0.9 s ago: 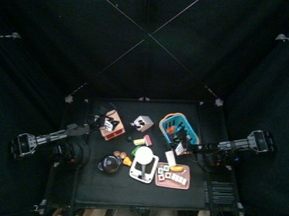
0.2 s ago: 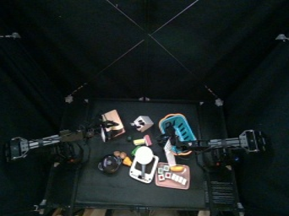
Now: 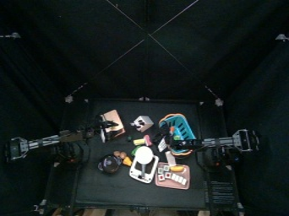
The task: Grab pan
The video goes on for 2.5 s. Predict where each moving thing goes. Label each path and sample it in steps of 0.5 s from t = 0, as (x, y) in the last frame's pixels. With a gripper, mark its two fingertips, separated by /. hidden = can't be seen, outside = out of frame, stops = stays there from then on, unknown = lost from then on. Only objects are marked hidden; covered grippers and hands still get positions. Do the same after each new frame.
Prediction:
right gripper: (152, 142)/(152, 140) (145, 144)/(146, 142) (145, 152)/(145, 145) (148, 156)/(147, 146) stops

